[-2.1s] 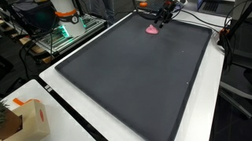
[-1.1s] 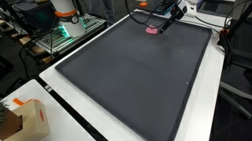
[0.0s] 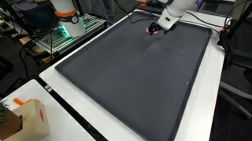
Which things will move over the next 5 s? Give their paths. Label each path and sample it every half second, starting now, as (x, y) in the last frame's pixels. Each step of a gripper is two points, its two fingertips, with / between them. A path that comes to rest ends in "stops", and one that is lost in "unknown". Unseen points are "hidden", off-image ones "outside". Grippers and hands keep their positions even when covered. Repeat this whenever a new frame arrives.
gripper: (151, 35)/(164, 34) (145, 31)/(158, 33) (143, 30)/(155, 32) (143, 28)/(155, 31) (143, 24)/(156, 26) (143, 22)/(156, 21) (146, 18)/(158, 14) (150, 14)/(159, 8) (153, 13)/(160, 7) (152, 16)/(157, 9) (150, 23)/(153, 16)

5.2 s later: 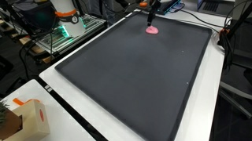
gripper: (149, 26)/(153, 19) (149, 31)/(152, 24) (149, 33)/(151, 27) (150, 31)/(151, 29) (151, 30)/(151, 29) (151, 31)/(151, 29) (152, 29)/(154, 23) (155, 21)/(155, 15) (158, 19)/(154, 14) (160, 22)/(154, 17) (162, 23)/(155, 18)

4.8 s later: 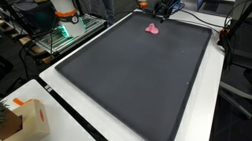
gripper: (161, 23)/(154, 18) (163, 24)/(156, 19) (164, 27)/(159, 22) (163, 30)/(162, 24) (162, 33)/(166, 27) (160, 34)/(169, 30) (152, 33)/(164, 30) (144, 31)/(157, 30) (139, 30)/(152, 30) (136, 29)/(149, 30) (135, 29)/(147, 31)

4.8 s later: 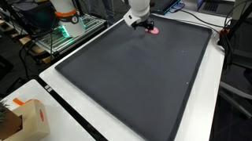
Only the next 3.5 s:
gripper: (136, 29)/(148, 31) (136, 29)/(148, 31) (141, 29)/(154, 29) (144, 29)/(157, 27) (150, 29)/(160, 25) (154, 28)/(161, 22) (158, 23)/(164, 17) (160, 12)/(166, 6)

